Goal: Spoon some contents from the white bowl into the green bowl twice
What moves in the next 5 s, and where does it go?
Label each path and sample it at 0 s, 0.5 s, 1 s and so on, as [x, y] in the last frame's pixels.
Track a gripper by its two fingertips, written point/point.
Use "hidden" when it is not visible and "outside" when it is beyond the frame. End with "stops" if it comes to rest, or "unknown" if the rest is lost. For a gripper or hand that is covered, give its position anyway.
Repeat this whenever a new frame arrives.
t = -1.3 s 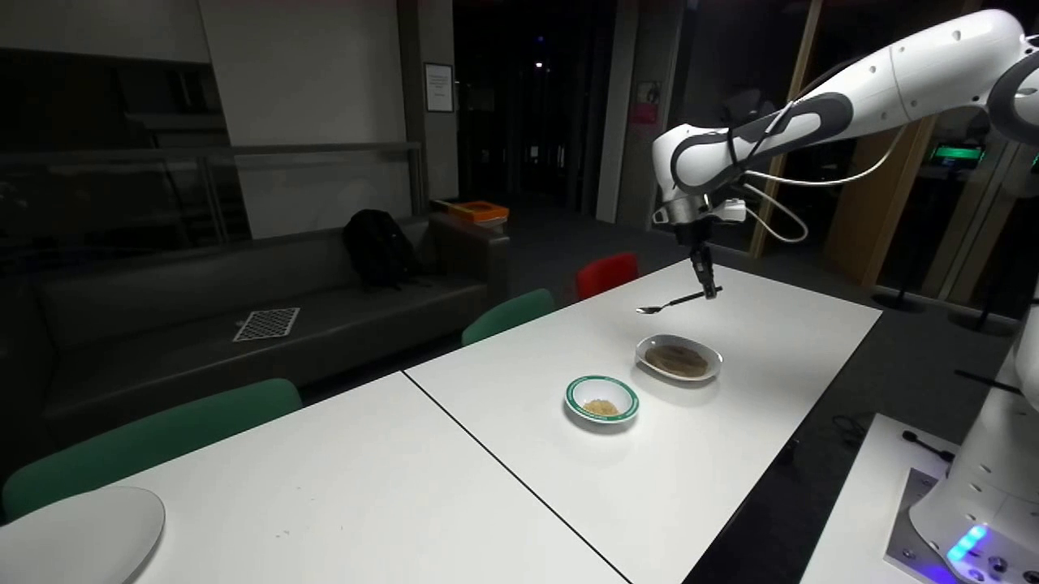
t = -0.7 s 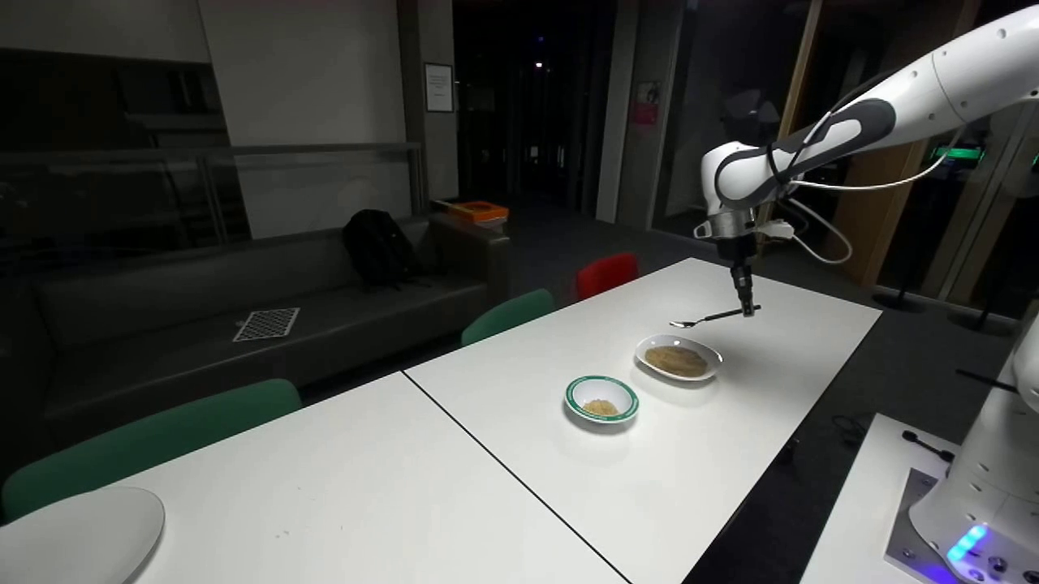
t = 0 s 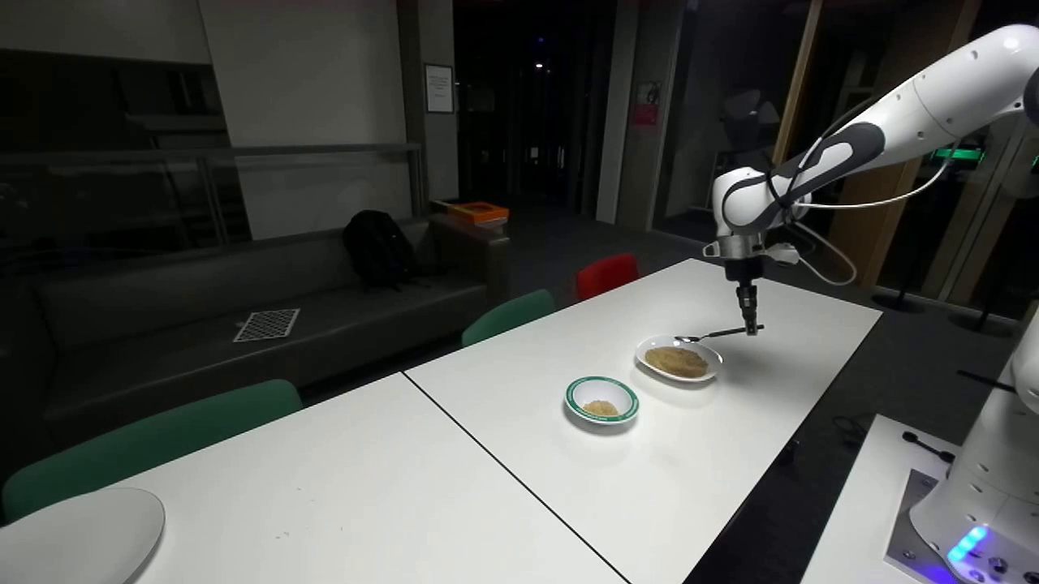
metal spoon: [718, 334] [711, 343] [709, 347] [707, 351] [705, 355] [704, 363] stops
gripper: [752, 333]/[752, 334] [743, 345]/[743, 346] [744, 354]/[743, 355] [736, 352]/[735, 354] [735, 358]/[735, 360] [734, 365]/[734, 366] [728, 360]/[728, 361] [729, 365]/[729, 367] [730, 363]/[728, 372] [725, 353]/[723, 366] [722, 321]/[718, 334]

